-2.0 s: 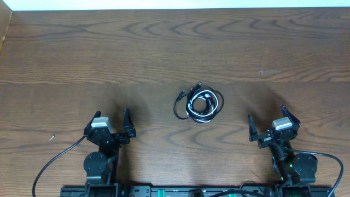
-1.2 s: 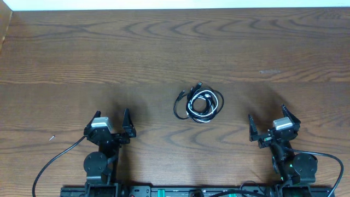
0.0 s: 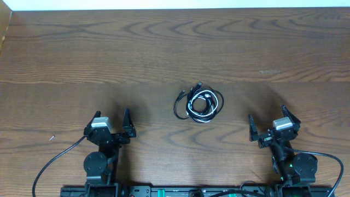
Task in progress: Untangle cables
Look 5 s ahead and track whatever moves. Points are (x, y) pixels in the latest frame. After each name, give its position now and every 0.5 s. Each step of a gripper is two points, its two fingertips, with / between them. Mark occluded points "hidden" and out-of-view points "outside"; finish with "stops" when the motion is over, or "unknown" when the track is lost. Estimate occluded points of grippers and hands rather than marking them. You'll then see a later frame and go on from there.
robot's left gripper: (100, 112)/(127, 110) (100, 112)/(127, 110) (102, 108)/(129, 107) (95, 81)/(126, 80) (92, 63)/(123, 61) (106, 63)/(133, 61) (150, 73)/(169, 74) (163, 80)/(181, 80) stops
robot's right gripper: (249, 115)/(279, 106) (249, 115)/(279, 106) (249, 115)/(278, 106) (253, 102)/(284, 91) (252, 78)/(280, 67) (241, 70)/(261, 62) (232, 75)/(247, 74) (225, 84)/(235, 84) (209, 98)/(214, 98) (208, 101)/(214, 100) (208, 100)/(210, 99)

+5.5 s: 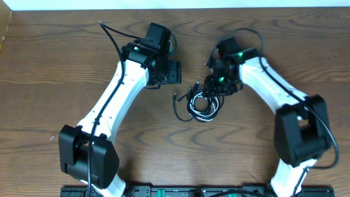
white cable: (204, 105) (204, 105) (204, 105) (204, 105) (204, 105) (204, 105) (204, 105) (201, 106) (216, 92) (215, 89) (212, 86)
long black cable: (199, 104) (199, 104) (199, 104) (199, 104) (199, 104) (199, 104) (199, 104) (195, 103) (212, 90) (210, 88) (207, 86)
short black cable: (204, 102) (204, 102) (204, 102) (204, 102) (204, 102) (204, 102) (204, 102) (201, 103) (215, 91) (213, 90) (210, 90)
robot's left gripper: (162, 79)/(179, 78) (162, 78)/(179, 78) (162, 78)/(180, 76) (178, 79)/(196, 79) (210, 90)/(223, 93) (214, 100)/(225, 103) (213, 104)/(222, 106) (212, 105)/(214, 105) (207, 68)/(208, 69) (203, 53)/(204, 53) (205, 53)/(206, 53)
robot's right gripper: (203, 94)/(214, 94) (219, 88)/(232, 88) (215, 98)/(223, 97) (227, 86)/(237, 87) (258, 74)/(268, 79) (257, 75)/(267, 80) (257, 75)/(268, 80) (255, 75)/(266, 80) (239, 68)/(249, 71) (219, 65)/(228, 65) (211, 70)/(220, 72)

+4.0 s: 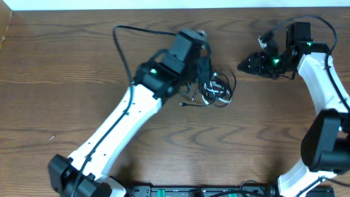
white cable: (217, 91) (214, 88) (212, 86) (192, 84) (187, 86) (183, 86) (187, 79) (191, 79) (201, 83) (204, 86) (203, 87)
long black cable: (213, 89) (210, 88) (207, 86) (189, 81) (186, 83) (184, 83) (181, 72) (172, 65) (176, 76) (177, 82) (176, 85)
short black cable: (216, 90) (213, 90) (210, 90) (192, 87) (188, 89) (186, 89) (186, 88) (189, 89) (201, 94) (206, 96) (206, 96)
robot's left gripper: (207, 66)/(208, 67) (203, 53)/(204, 53) (205, 53)/(206, 53) (205, 53)/(206, 53) (205, 53)/(206, 53) (204, 43)/(205, 43) (168, 14)/(169, 14) outside (92, 19)/(93, 18) (133, 59)/(146, 54) (148, 64)/(166, 63)
robot's right gripper: (238, 66)/(248, 69) (217, 65)/(227, 66) (210, 70)/(220, 73) (207, 76)/(216, 79) (204, 80)/(215, 79) (198, 92)/(205, 92) (199, 92)/(206, 93) (204, 91)/(211, 93) (221, 92)/(226, 93) (224, 73)/(236, 72) (208, 81)/(220, 78)

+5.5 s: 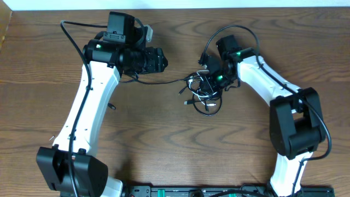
white cable: (202, 88) (208, 80) (205, 84) (204, 84) (201, 80) (198, 80) (191, 72) (193, 68) (192, 68) (205, 70) (241, 70)
long black cable: (175, 89) (182, 82) (183, 85) (177, 86) (172, 84) (169, 81) (167, 80) (166, 82) (166, 83) (164, 85) (156, 84)
short black cable: (206, 96) (211, 90) (208, 95) (208, 95) (204, 89) (200, 84) (194, 77) (195, 74) (192, 76) (191, 79) (200, 81)
robot's left gripper: (149, 65)/(167, 64) (172, 65)/(189, 66) (185, 67)/(200, 74) (193, 72)/(194, 73) (186, 70)/(186, 70) (174, 66)/(175, 66) (179, 59)/(179, 59) (182, 60)/(183, 60) (183, 60)/(183, 60) (169, 63)/(170, 63) (139, 53)/(140, 53)
robot's right gripper: (202, 89)/(202, 89) (207, 75)/(207, 75) (206, 78)/(206, 78) (206, 78)/(206, 78) (239, 58)/(239, 58) (306, 64)/(306, 64) (248, 61)/(261, 59) (202, 69)/(210, 61) (192, 68)/(195, 66) (246, 68)/(246, 68) (295, 83)/(295, 83)

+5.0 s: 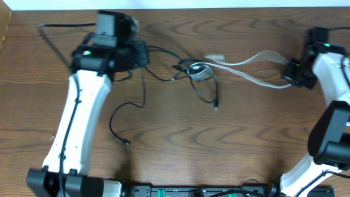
white cable: (241, 70) (254, 79) (275, 81) (301, 39) (339, 54) (337, 62) stops
long black cable: (156, 84) (126, 90) (135, 86) (157, 86) (166, 85) (167, 85) (167, 84) (174, 77) (173, 75) (161, 76) (146, 76)
short black cable: (200, 81) (147, 76) (159, 76) (184, 80) (192, 81) (192, 81) (193, 80) (199, 70) (197, 68) (205, 65) (217, 60)
robot's left gripper: (139, 53)/(140, 53) (119, 53)/(120, 53) (137, 52)/(138, 52) (165, 55)/(166, 55) (175, 54)/(176, 54) (178, 54)/(179, 54) (178, 52)/(179, 52) (181, 40)/(182, 40) (177, 39)/(177, 38) (164, 38)/(165, 38) (120, 47)/(121, 47)
robot's right gripper: (295, 83)/(295, 83) (304, 85)/(304, 85) (285, 70)/(285, 70) (347, 5)/(347, 5) outside (330, 37)/outside (302, 33)/(325, 40) (225, 56)/(240, 46) (205, 73)/(213, 64) (230, 56)/(230, 56) (275, 66)/(275, 66)

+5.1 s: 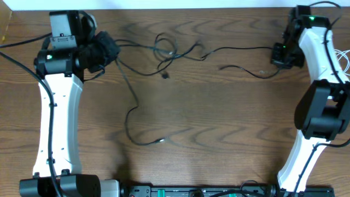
long black cable: (143, 77) (124, 89) (144, 65) (155, 58) (163, 52) (158, 54) (146, 74) (130, 109) stops
short black cable: (220, 59) (220, 71) (208, 70) (215, 70) (221, 69) (225, 64) (237, 61) (248, 69) (246, 72) stops
robot's left gripper: (114, 50)/(115, 49) (102, 51)/(103, 50) (139, 28)/(139, 28) (154, 10)/(155, 10) (155, 10)/(156, 10) (149, 15)/(150, 14) (120, 56)/(121, 55) (119, 61)/(120, 60) (123, 61)/(124, 60) stops
robot's right gripper: (281, 68)/(281, 68) (292, 71)/(292, 71) (258, 65)/(278, 65) (224, 51)/(239, 39) (193, 57)/(201, 43) (211, 44)/(211, 44) (262, 33)/(262, 33) (267, 50)/(267, 50) (229, 68)/(246, 72) (227, 72)/(245, 78) (218, 74)/(238, 81)

